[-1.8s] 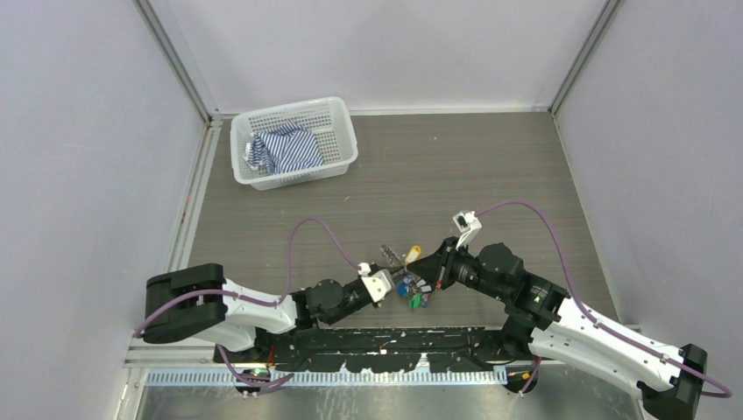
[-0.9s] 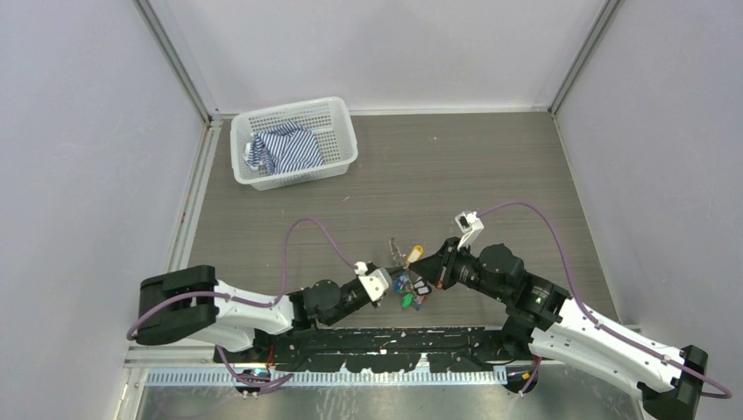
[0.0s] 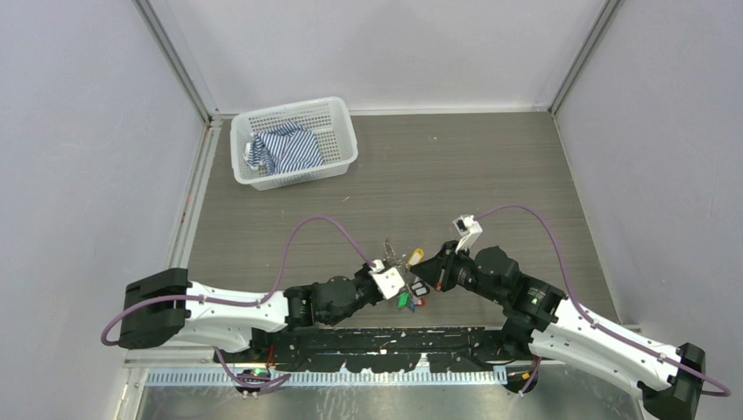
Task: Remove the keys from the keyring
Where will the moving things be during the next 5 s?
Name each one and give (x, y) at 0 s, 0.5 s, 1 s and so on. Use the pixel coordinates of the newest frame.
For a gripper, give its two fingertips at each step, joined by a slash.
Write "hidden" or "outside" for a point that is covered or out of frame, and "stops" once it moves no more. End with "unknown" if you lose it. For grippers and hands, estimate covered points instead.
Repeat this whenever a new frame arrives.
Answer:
keyring with colored keys: (404, 276) (402, 274) (401, 274) (401, 271) (402, 270) (401, 271) (399, 271) (394, 269) stops
robot's left gripper: (397, 264)/(397, 265) (396, 261)/(396, 261) (393, 260)/(394, 260) (393, 257)/(393, 258) (396, 257)/(396, 258) (393, 261)/(393, 262) (392, 258)/(392, 258) (387, 253)/(387, 254) (388, 252)/(389, 253) stops
robot's right gripper: (413, 268)/(413, 268) (402, 274)/(403, 274) (400, 275)/(400, 275) (404, 271)/(404, 271) (409, 269)/(409, 269) (408, 270)/(417, 267) (410, 265)/(420, 261) (400, 267)/(414, 256) (390, 265)/(407, 250) (390, 254)/(406, 242) (398, 244)/(399, 243)

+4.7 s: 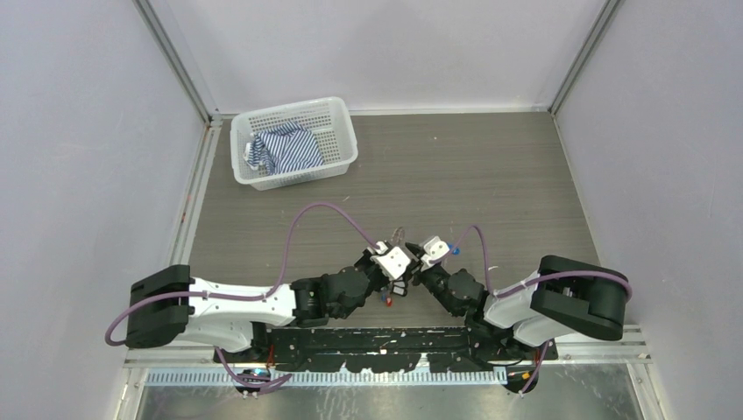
robot's left gripper: (393, 250)/(394, 250) (392, 248)/(393, 249) (393, 249)/(395, 250) (386, 252)/(392, 259) stops

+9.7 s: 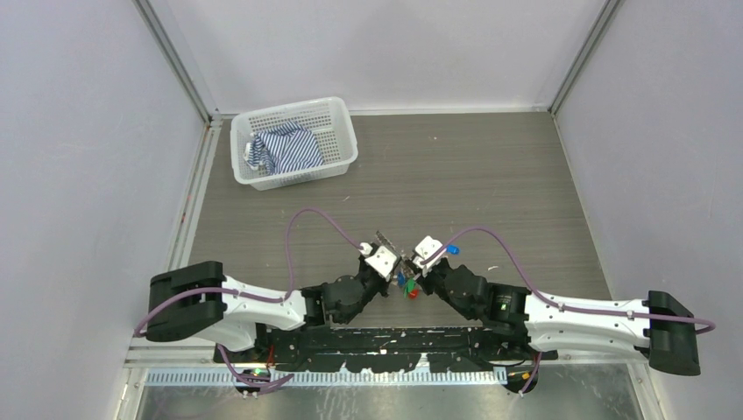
robot's left gripper: (399, 254)/(399, 254) (400, 255)/(401, 255) (401, 254)/(402, 254) (404, 254)/(404, 255) (409, 251)/(409, 251) (410, 250)/(411, 250) (411, 244)/(412, 245) stops

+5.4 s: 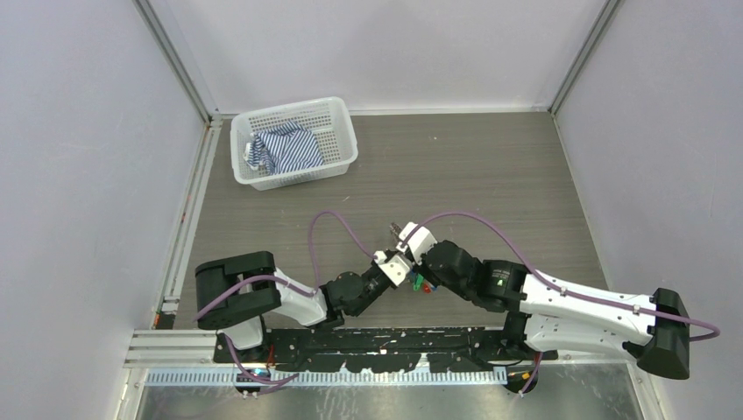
robot's right gripper: (419, 259)/(420, 257) (418, 258)/(419, 256) (416, 263)/(421, 258) (424, 252)/(442, 246) (420, 244)/(429, 243) (417, 246)/(423, 245) (418, 247)/(424, 246) (420, 248)/(421, 248) (423, 247)/(424, 247) (422, 251)/(423, 251) (419, 253)/(419, 252)

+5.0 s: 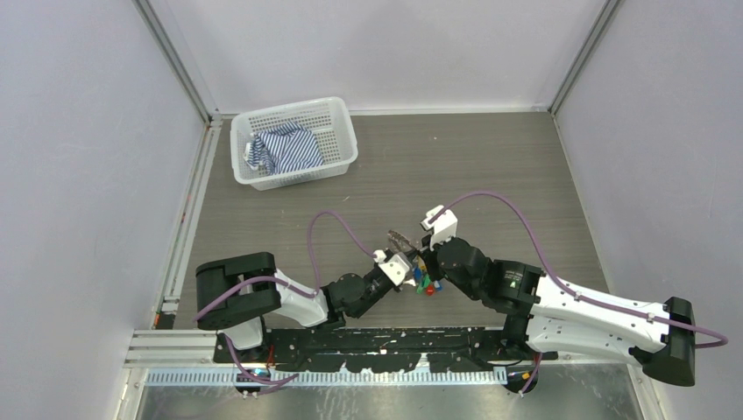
keyring with colored keys: (416, 262) (413, 263) (406, 269) (407, 270) (407, 271) (408, 270) (411, 268) (420, 291) (417, 295) (414, 298) (410, 295)
robot's left gripper: (417, 248)/(418, 249) (414, 251)/(414, 252) (412, 260)/(412, 261) (411, 263)/(412, 264) (412, 263)/(413, 264) (413, 262)/(413, 263) (404, 251)/(408, 259) (393, 241)/(403, 266) (402, 261)/(412, 284) (383, 274)/(397, 290) (373, 274)/(388, 290)
robot's right gripper: (420, 252)/(420, 252) (415, 256)/(415, 256) (412, 261)/(413, 261) (412, 262)/(413, 262) (413, 261)/(413, 261) (417, 254)/(417, 254) (415, 251)/(415, 250) (418, 254)/(419, 253) (422, 256)/(423, 254) (416, 303)/(422, 301) (413, 331)/(425, 332)

